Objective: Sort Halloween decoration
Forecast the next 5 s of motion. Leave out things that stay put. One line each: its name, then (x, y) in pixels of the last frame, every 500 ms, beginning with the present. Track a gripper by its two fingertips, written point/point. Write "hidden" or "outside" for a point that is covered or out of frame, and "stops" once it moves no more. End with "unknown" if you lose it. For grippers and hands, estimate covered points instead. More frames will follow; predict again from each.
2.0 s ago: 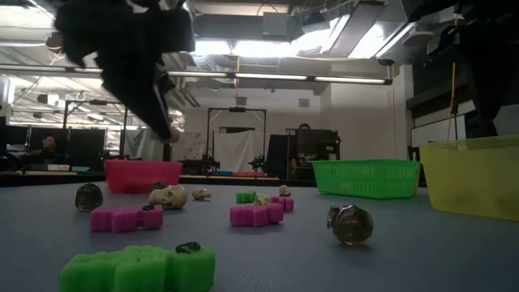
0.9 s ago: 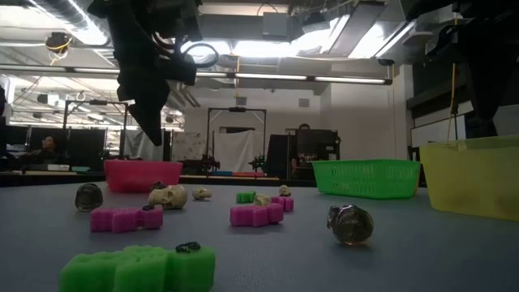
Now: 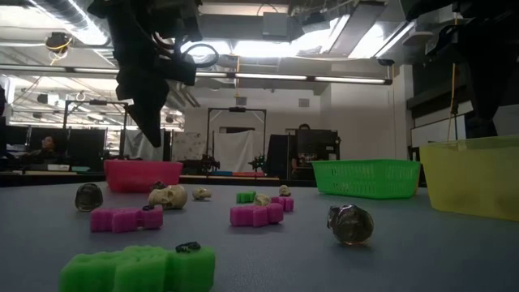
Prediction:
dark shiny skull: (350, 225) (350, 225) (350, 225) (350, 225) (350, 225) (350, 225) (349, 222) (345, 211) (341, 200) (346, 157) (414, 102)
robot's left gripper: (158, 142)/(158, 145) (167, 140)/(167, 143) stops
robot's right gripper: outside/(486, 118) outside/(485, 118) outside/(484, 105) outside/(360, 26) (382, 107)/(328, 127) (372, 237)/(318, 208) (359, 257)/(312, 222) (346, 248)/(322, 230) (346, 245)/(325, 230) (353, 177)/(328, 173) (423, 117)/(394, 117)

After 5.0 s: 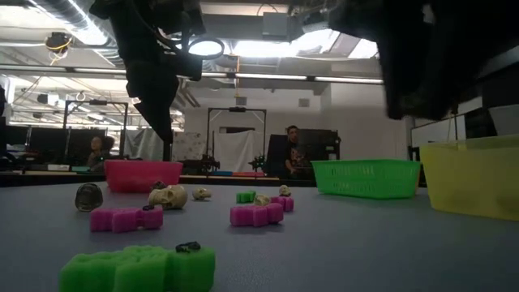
dark shiny skull: (414, 102) (453, 64) (472, 81) (475, 86) hidden hidden hidden hidden hidden hidden hidden
robot's right gripper: (423, 117)/(394, 117) (462, 74)/(436, 75) (490, 91)/(465, 89) (496, 92)/(463, 90) (496, 93)/(451, 89) (433, 91)/(397, 89) (300, 64)/(279, 71) (283, 129)/(259, 128) (300, 211)/(272, 199) (296, 215)/(278, 209) (293, 215)/(280, 210)

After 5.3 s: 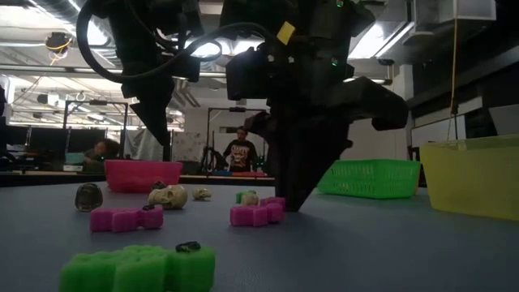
purple Halloween figure: (275, 204) (292, 174) (321, 138) (354, 105) (366, 134) hidden hidden hidden hidden hidden hidden
robot's left gripper: (165, 140)/(165, 143) (165, 140)/(165, 143) (165, 141)/(165, 143) (162, 142)/(161, 143) (118, 128)/(110, 121) (32, 109)/outside outside outside outside outside outside
robot's right gripper: (289, 214)/(283, 211) (291, 207)/(287, 206) (330, 142)/(326, 142) (361, 107)/(359, 107) (370, 129)/(369, 129) (398, 156)/(398, 156) (390, 161)/(389, 160) (386, 162)/(383, 160) (378, 163)/(376, 161) stops

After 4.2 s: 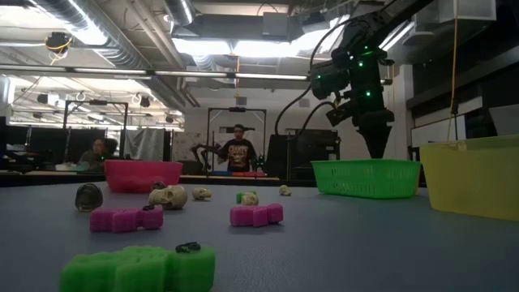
purple Halloween figure: hidden hidden hidden hidden hidden (228, 110) (259, 97) (276, 83) (277, 83) (277, 83) (286, 93)
robot's left gripper: outside outside outside outside (113, 156)/(106, 158) (232, 107)/(232, 109) (257, 100)/(258, 101) (277, 83)/(278, 85) stops
robot's right gripper: (378, 163)/(376, 161) (378, 163)/(376, 161) (379, 163)/(377, 161) (383, 147)/(380, 147) (374, 114)/(373, 124) (313, 90)/(313, 103) (281, 70)/(284, 83) (278, 68)/(282, 83) (278, 69)/(283, 84) (280, 76)/(282, 80) (280, 78)/(281, 81)

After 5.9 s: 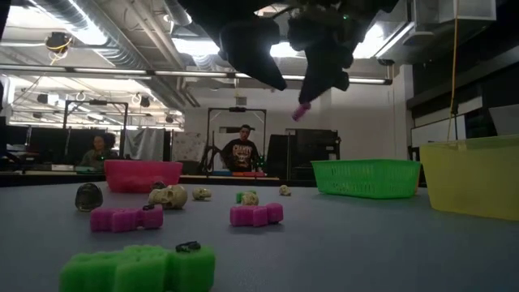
purple Halloween figure: (301, 111) (316, 146) (324, 175) (329, 193) (329, 193) (329, 193) (329, 193) (329, 193) (327, 180) (324, 157) (339, 148)
robot's left gripper: (278, 81)/(283, 86) (277, 81)/(282, 86) (272, 78)/(275, 83) (196, 52)/(191, 53) (158, 91)/(153, 94) (154, 107)/(149, 109) stops
robot's right gripper: (300, 102)/(301, 104) (325, 122)/(326, 123) (328, 114)/(328, 115) (321, 101)/(319, 107) (307, 149)/(303, 150) (317, 188)/(313, 183) (324, 194)/(320, 189) (326, 198)/(323, 195) (324, 197)/(323, 196) (318, 162)/(317, 162) (337, 125)/(335, 124)

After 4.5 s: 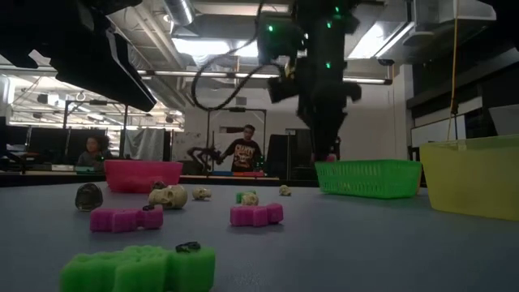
purple Halloween figure: (324, 157) (339, 148) (354, 138) (362, 132) (362, 132) (362, 132) hidden hidden hidden hidden hidden
robot's right gripper: (318, 162)/(317, 162) (337, 125)/(335, 124) (355, 134)/(355, 134) (360, 135)/(360, 135) (360, 135)/(360, 135) (359, 136)/(361, 135) (350, 137)/(354, 137) (296, 127)/(301, 133) (258, 112)/(268, 116) (271, 153)/(285, 156) (273, 176)/(288, 178)

